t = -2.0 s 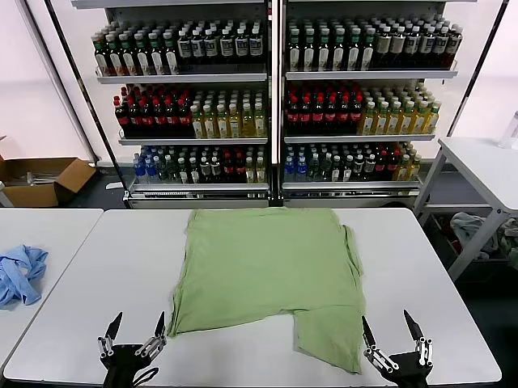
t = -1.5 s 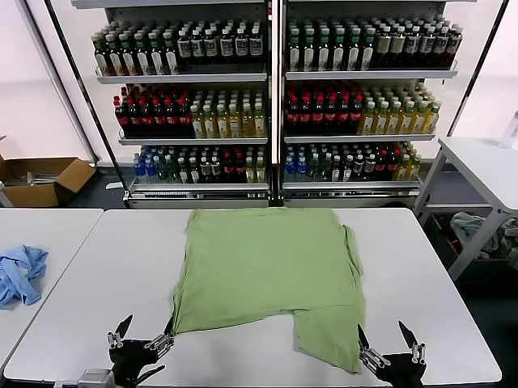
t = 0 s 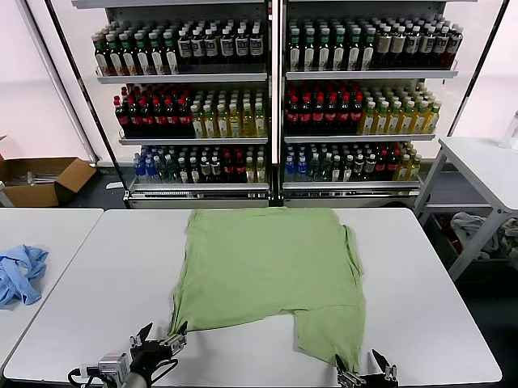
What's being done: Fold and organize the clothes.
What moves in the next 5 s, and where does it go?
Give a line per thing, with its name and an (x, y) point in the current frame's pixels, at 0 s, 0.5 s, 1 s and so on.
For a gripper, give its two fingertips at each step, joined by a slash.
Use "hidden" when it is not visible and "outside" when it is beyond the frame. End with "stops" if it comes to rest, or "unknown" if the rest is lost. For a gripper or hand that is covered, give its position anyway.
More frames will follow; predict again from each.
green polo shirt: (273, 272) (273, 271) (273, 270) (273, 269) (272, 261) (270, 249) stops
robot's left gripper: (153, 326)/(185, 324) (163, 329)/(180, 327) (177, 329)/(179, 329) (172, 308)/(174, 308) (176, 277)/(178, 277) (181, 253)/(183, 253) (183, 248)/(185, 247) (176, 247)/(187, 246) (159, 243)/(188, 242) (167, 275)/(198, 277) (169, 282)/(199, 282)
robot's right gripper: (371, 353)/(335, 357) (360, 354)/(335, 357) (348, 356)/(343, 357) (356, 327)/(353, 328) (358, 277)/(356, 277) (350, 240)/(347, 241) (339, 230)/(337, 231) (348, 225)/(333, 230) (360, 231)/(331, 239) (368, 262)/(338, 267) (374, 271)/(345, 274)

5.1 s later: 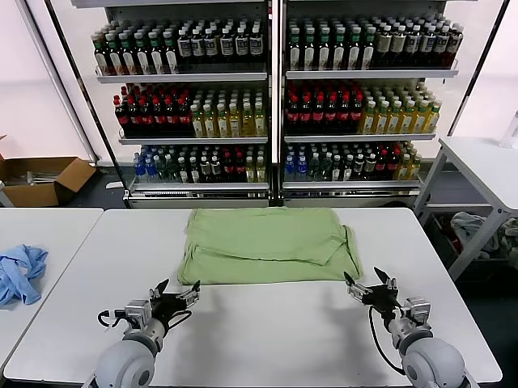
green polo shirt: (269, 247) (269, 247) (269, 247) (269, 247) (269, 249) (269, 259) (265, 283) (260, 308) (259, 313) stops
robot's left gripper: (169, 281)/(199, 281) (168, 278)/(197, 276) (171, 277)/(195, 276) (179, 277)/(191, 277) (182, 278)/(183, 278) (173, 286)/(174, 286) (154, 319)/(156, 319) (137, 354)/(140, 354) (124, 341)/(148, 340) (138, 286)/(178, 287) (154, 256)/(188, 260)
robot's right gripper: (374, 271)/(345, 274) (369, 271)/(344, 273) (359, 270)/(343, 273) (353, 272)/(345, 273) (354, 271)/(353, 272) (357, 289)/(355, 290) (357, 333)/(355, 334) (361, 352)/(357, 354) (370, 346)/(345, 357) (369, 281)/(336, 293) (351, 230)/(324, 238)

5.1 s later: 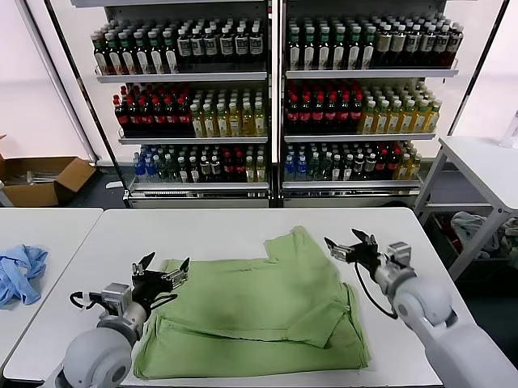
green polo shirt: (259, 313) (259, 313) (259, 313) (259, 313) (259, 313) (258, 312) (258, 312) (257, 316) (255, 327) (255, 336) (258, 338)
robot's left gripper: (155, 255)/(188, 259) (153, 256)/(183, 260) (152, 263)/(181, 265) (153, 264)/(180, 265) (162, 267)/(173, 268) (169, 270)/(171, 270) (170, 259)/(171, 260) (161, 263)/(163, 263) (156, 284)/(158, 284) (158, 300)/(160, 301) (158, 315)/(160, 315)
robot's right gripper: (345, 225)/(319, 232) (321, 217)/(297, 225) (315, 220)/(293, 229) (314, 226)/(292, 235) (306, 236)/(295, 241) (305, 236)/(304, 237) (307, 228)/(305, 229) (318, 247)/(316, 248) (324, 281)/(322, 283) (331, 313)/(329, 315) (339, 331)/(337, 332)

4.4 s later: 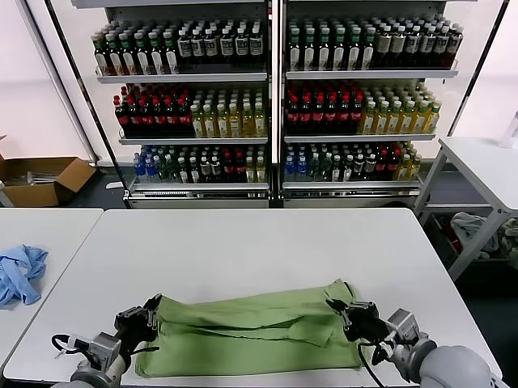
green polo shirt: (254, 335) (257, 337) (259, 339) (260, 339) (262, 339) (262, 339) (262, 339) (262, 339) (233, 333) (162, 319) (173, 318)
robot's left gripper: (158, 298)/(160, 299) (158, 311)/(160, 312) (153, 320)/(161, 322) (132, 305)/(162, 314) (133, 317)/(171, 320) (143, 332)/(178, 329) (146, 335)/(179, 328) (164, 332)/(177, 329) (151, 312)/(153, 312) (58, 285)/(61, 284) (113, 277)/(116, 276)
robot's right gripper: (330, 308)/(328, 309) (337, 329)/(335, 331) (348, 328)/(340, 334) (390, 305)/(358, 312) (414, 287)/(376, 291) (443, 280)/(405, 279) (456, 277)/(417, 275) (455, 275)/(416, 272) (447, 269)/(409, 267) (445, 265)/(407, 263) (444, 265)/(405, 263)

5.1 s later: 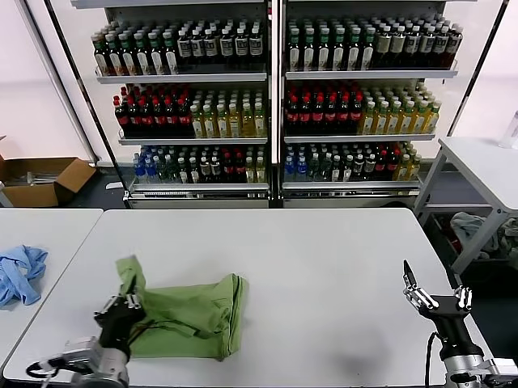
green polo shirt: (180, 318) (188, 318) (190, 318) (192, 319) (197, 319) (197, 319) (197, 319) (197, 319) (198, 319) (183, 313) (123, 287)
robot's left gripper: (130, 278)/(133, 277) (187, 282)/(189, 282) (217, 290)/(219, 291) (230, 297)/(244, 301) (224, 283)/(258, 294) (154, 283)/(190, 286) (139, 307)/(173, 305) (136, 317)/(168, 312) (151, 319)/(169, 316) (153, 304)/(157, 304) (88, 265)/(92, 265)
robot's right gripper: (444, 265)/(405, 263) (442, 265)/(404, 263) (441, 265)/(403, 263) (441, 265)/(402, 263) (441, 264)/(402, 261) (442, 261)/(403, 259) (442, 261)/(403, 259) (443, 262)/(404, 260) (442, 262)/(404, 260) (440, 260)/(402, 258) (436, 255)/(398, 254)

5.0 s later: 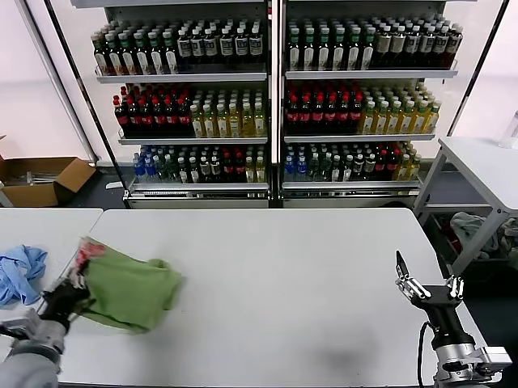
green polo shirt: (123, 287) (130, 287) (138, 288) (157, 287) (175, 285) (175, 285) (175, 285) (174, 285) (178, 283) (202, 277) (237, 272)
robot's left gripper: (88, 265)/(92, 265) (63, 234)/(67, 234) (161, 284)/(165, 285) (198, 266)/(208, 269) (194, 229)/(227, 237) (159, 227)/(200, 234) (143, 236)/(186, 242) (139, 241)/(183, 247) (141, 246)/(184, 251) (141, 248)/(183, 252) (145, 250)/(188, 255)
robot's right gripper: (436, 255)/(398, 254) (439, 257)/(400, 255) (437, 257)/(399, 255) (435, 254)/(397, 253) (418, 253)/(381, 253) (332, 257)/(301, 261) (256, 270)/(228, 277) (227, 279)/(204, 286) (216, 280)/(210, 282) (233, 269)/(231, 270) (278, 259)/(274, 260)

